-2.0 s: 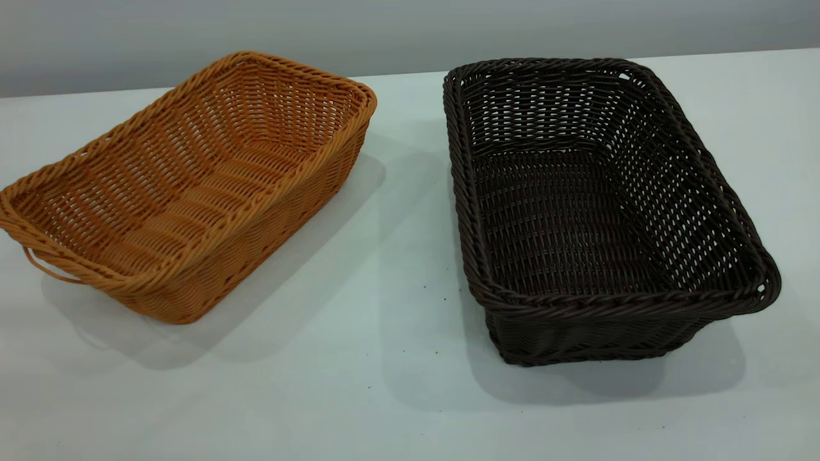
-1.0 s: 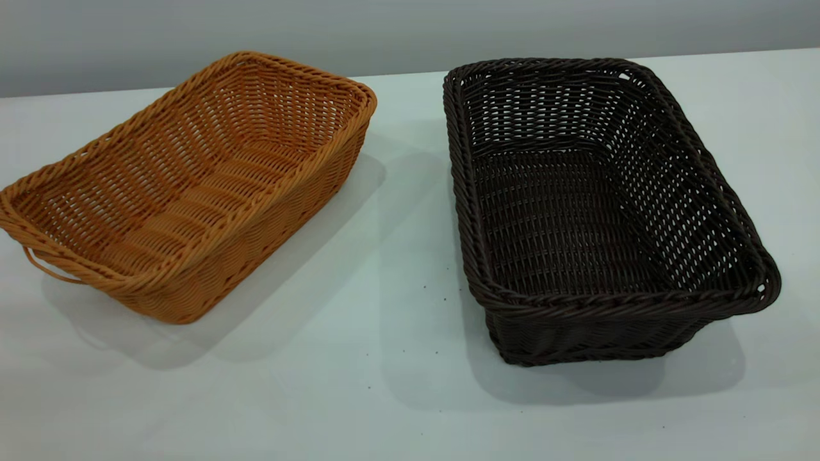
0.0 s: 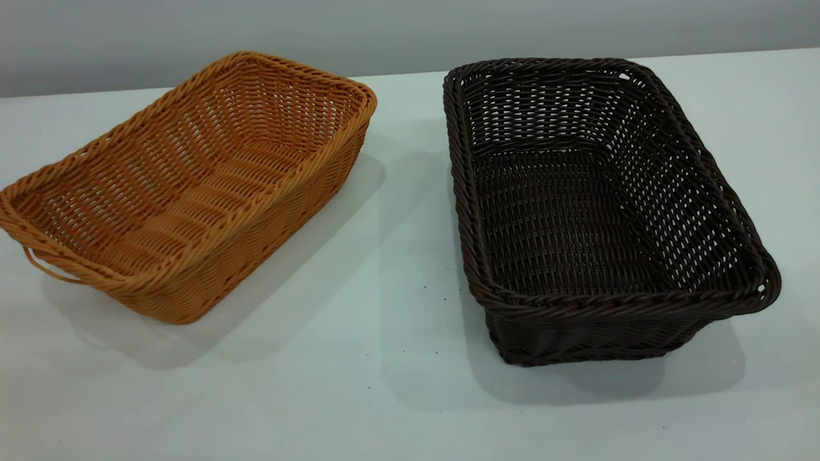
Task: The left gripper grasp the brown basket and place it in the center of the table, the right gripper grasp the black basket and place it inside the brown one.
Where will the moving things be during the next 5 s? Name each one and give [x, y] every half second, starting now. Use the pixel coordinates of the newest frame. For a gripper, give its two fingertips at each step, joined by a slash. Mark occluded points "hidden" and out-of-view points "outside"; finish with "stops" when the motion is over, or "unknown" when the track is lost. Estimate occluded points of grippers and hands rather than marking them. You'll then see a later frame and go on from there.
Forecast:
robot's left gripper: outside outside outside outside outside outside/[41, 110] [52, 85]/[105, 102] [67, 79]/[119, 93] [68, 73]/[121, 85] [70, 73]/[123, 84] [74, 72]/[127, 81]
robot's right gripper: outside outside outside outside outside outside outside [567, 78]/[625, 162] [463, 245]/[511, 322] [503, 279]/[537, 347] [534, 320]/[565, 383]

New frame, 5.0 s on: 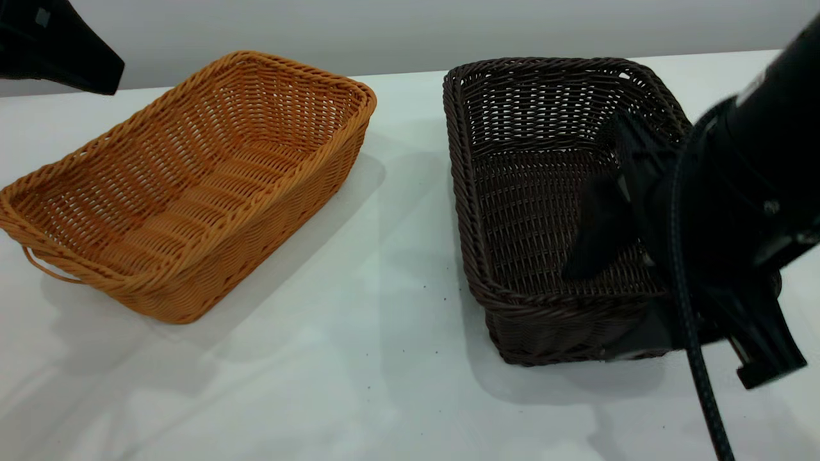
brown wicker basket: [195, 186] [195, 186] [195, 186] [195, 186] [195, 186] [195, 186] [195, 186] [195, 186] [195, 186] [194, 185] [210, 206]
black wicker basket: [600, 211] [600, 211] [600, 211] [599, 210] [597, 205] [592, 205] [630, 175] [617, 123] [593, 95] [589, 96] [616, 61]
robot's left gripper: [74, 72]/[127, 81] [74, 72]/[128, 81] [76, 80]/[128, 89] [76, 83]/[129, 92] [77, 84]/[129, 94] [97, 112]/[149, 119] [214, 136]/[261, 147] [263, 176]/[310, 186] [278, 191]/[324, 201] [294, 224]/[309, 228] [306, 275]/[313, 280]
robot's right gripper: [534, 320]/[565, 383] [539, 330]/[568, 390] [548, 348]/[575, 404] [554, 350]/[574, 397] [556, 346]/[569, 376] [557, 344]/[573, 374] [601, 290]/[619, 317] [604, 227]/[623, 251] [583, 195]/[603, 217] [583, 194]/[604, 215] [632, 146]/[653, 167]

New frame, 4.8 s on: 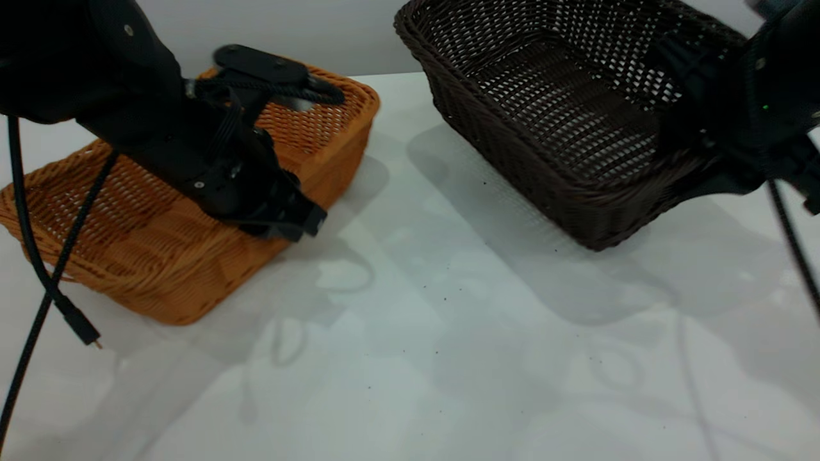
brown wicker basket: [195, 188] [226, 225] [357, 260] [380, 264] [398, 268] [400, 275] stops
black wicker basket: [606, 102] [627, 16] [538, 0] [540, 0] [540, 0] [537, 0] [522, 0] [474, 4] [382, 104] [388, 167] [397, 193]
robot's left gripper: [299, 235]/[310, 239] [310, 321]/[316, 327] [385, 374]/[387, 385] [417, 383]/[417, 395] [419, 374]/[420, 389] [415, 351]/[424, 418] [434, 159]/[456, 230] outside outside stops
robot's right gripper: [603, 191]/[624, 212] [648, 94]/[670, 114] [605, 17]/[631, 34] [604, 21]/[629, 38] [604, 21]/[629, 38] [603, 21]/[628, 38] [601, 30]/[627, 44] [557, 26]/[584, 41] [485, 156]/[512, 166] [499, 210]/[525, 217] [501, 210]/[527, 215]

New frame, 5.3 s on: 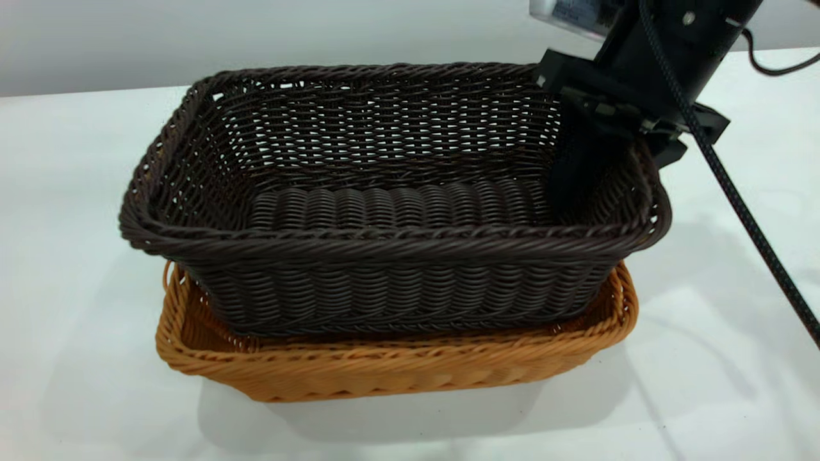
brown wicker basket: [400, 275] [400, 271] [400, 271] [406, 263] [404, 264] [405, 261] [407, 258] [416, 256] stops
black wicker basket: [397, 199] [395, 205] [396, 219] [405, 224] [401, 225] [401, 224] [403, 219] [413, 219] stops
robot's right gripper: [500, 228]/[525, 233] [499, 239]/[524, 244] [495, 240]/[523, 244] [480, 240]/[537, 250] [477, 242]/[535, 255] [468, 190]/[526, 205] [530, 157]/[589, 154] [514, 99]/[565, 101] [537, 98]/[544, 98] outside outside

